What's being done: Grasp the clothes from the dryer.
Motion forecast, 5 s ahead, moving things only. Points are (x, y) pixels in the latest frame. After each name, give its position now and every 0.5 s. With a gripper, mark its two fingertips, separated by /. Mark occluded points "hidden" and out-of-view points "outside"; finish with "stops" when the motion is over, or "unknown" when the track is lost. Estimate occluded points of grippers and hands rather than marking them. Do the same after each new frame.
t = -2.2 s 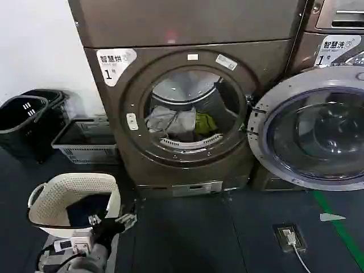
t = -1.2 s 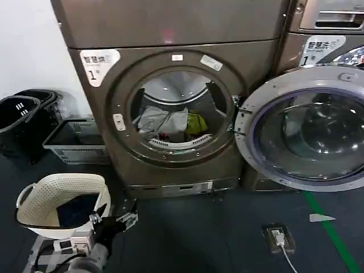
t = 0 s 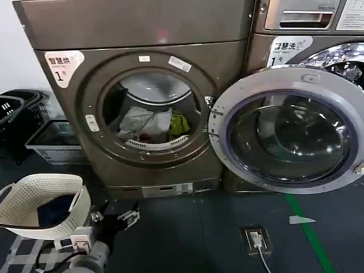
gray garment with red print: (148, 125) (142, 126) (140, 127) (135, 132) (131, 138) (131, 144) (132, 149) stops
robot's left gripper: (112, 201)/(135, 201) (112, 201)/(136, 200) (112, 200)/(136, 201) (114, 198)/(138, 198) (106, 193)/(131, 192) (102, 191)/(127, 190) (100, 187)/(125, 187) (104, 163)/(128, 163) (118, 138)/(138, 137) (125, 118)/(143, 117) (130, 106)/(146, 106)

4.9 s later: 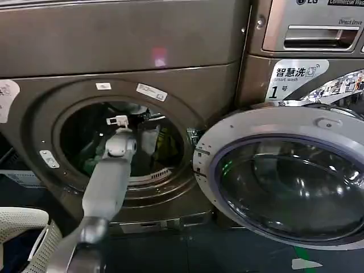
gray garment with red print: (131, 150) (131, 150) (131, 150) (131, 151) (132, 151) (133, 152) (135, 152) (138, 151) (144, 149) (148, 139) (147, 137)
robot's left gripper: (129, 107)/(146, 107) (137, 108)/(152, 110) (147, 118)/(159, 127) (151, 135)/(156, 149) (137, 146)/(138, 161) (137, 151)/(137, 166) (136, 160)/(136, 160) (144, 154)/(144, 154) (157, 136)/(157, 136) (150, 110)/(150, 110) (131, 97)/(131, 97)

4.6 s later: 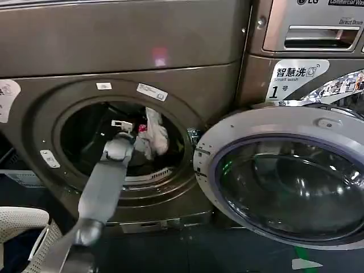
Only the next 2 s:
robot's left gripper: (147, 106)/(147, 106) (130, 99)/(130, 99) (126, 107)/(126, 107) (126, 110)/(126, 110) (127, 111)/(127, 111)

